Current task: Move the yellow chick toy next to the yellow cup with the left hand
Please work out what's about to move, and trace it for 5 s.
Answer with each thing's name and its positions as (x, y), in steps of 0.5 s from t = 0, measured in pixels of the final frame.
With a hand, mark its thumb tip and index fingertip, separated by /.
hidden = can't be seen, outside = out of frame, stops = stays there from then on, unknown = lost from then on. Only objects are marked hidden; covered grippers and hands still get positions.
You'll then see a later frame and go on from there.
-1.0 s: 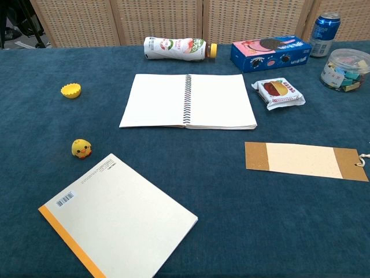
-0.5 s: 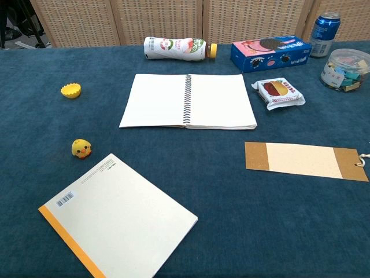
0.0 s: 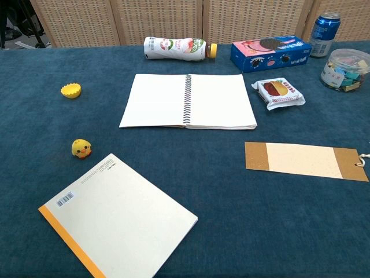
five-fingered robot hand: outside outside outside (0, 116)/(14, 87) (46, 131)/(60, 106) (59, 142)/(71, 118) (70, 149)/(79, 127) (75, 152)/(82, 132) (78, 153)/(83, 137) (75, 153)/(79, 138) (73, 150)/(77, 136)

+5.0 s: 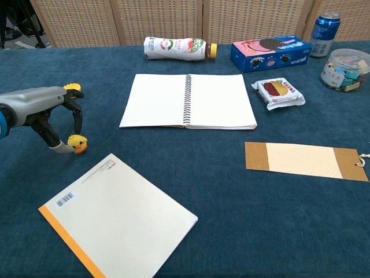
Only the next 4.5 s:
yellow chick toy: (77, 144) (55, 120) (23, 86) (17, 72) (51, 78) (55, 80) (61, 83) (67, 87) stops
five-fingered robot hand: (73, 150)/(77, 136) (52, 126)/(55, 111) (20, 92)/(21, 76) (15, 77)/(14, 63) (49, 82)/(49, 69) (54, 84)/(54, 71) (59, 87)/(60, 75) (65, 91)/(66, 77) (64, 91)/(68, 68) (58, 79)/(63, 46)

